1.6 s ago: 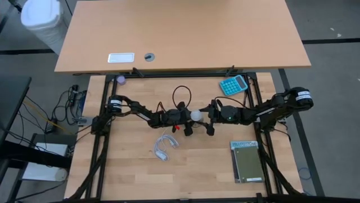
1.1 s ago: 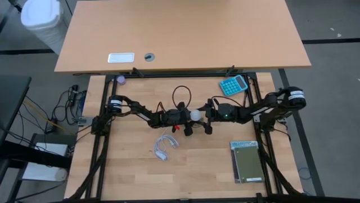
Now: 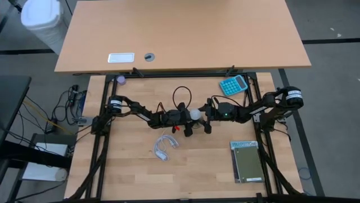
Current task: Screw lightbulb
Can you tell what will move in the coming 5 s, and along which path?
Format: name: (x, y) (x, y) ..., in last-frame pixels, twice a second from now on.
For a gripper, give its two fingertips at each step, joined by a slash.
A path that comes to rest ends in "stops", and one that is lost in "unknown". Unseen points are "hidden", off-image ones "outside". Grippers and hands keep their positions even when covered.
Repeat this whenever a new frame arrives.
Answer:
robot's right gripper: (193, 120)/(194, 111) (193, 119)/(194, 113) (194, 119)/(195, 113) (193, 116)/(196, 111) (192, 115)/(195, 110) (192, 115)/(195, 111) (192, 115)/(194, 110) (192, 117)/(194, 111) (192, 121)/(196, 111) (196, 124)/(198, 114) (199, 125)/(199, 115)

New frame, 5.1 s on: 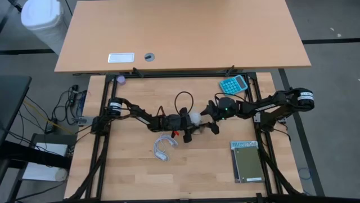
robot's right gripper: (199, 126)/(198, 116) (197, 126)/(196, 116) (196, 125)/(196, 114) (193, 126)/(193, 116) (192, 125)/(192, 115) (192, 123)/(192, 117) (193, 122)/(193, 116) (192, 122)/(193, 116) (191, 123)/(192, 117) (195, 127)/(197, 117) (198, 127)/(199, 115)

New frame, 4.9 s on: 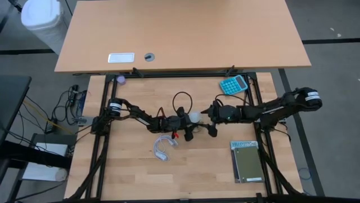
robot's right gripper: (199, 125)/(200, 113) (194, 126)/(194, 116) (194, 126)/(195, 115) (194, 124)/(195, 114) (193, 124)/(194, 117) (194, 122)/(195, 116) (192, 122)/(194, 116) (194, 123)/(196, 118) (194, 125)/(196, 119) (199, 126)/(201, 116) (198, 124)/(201, 115)

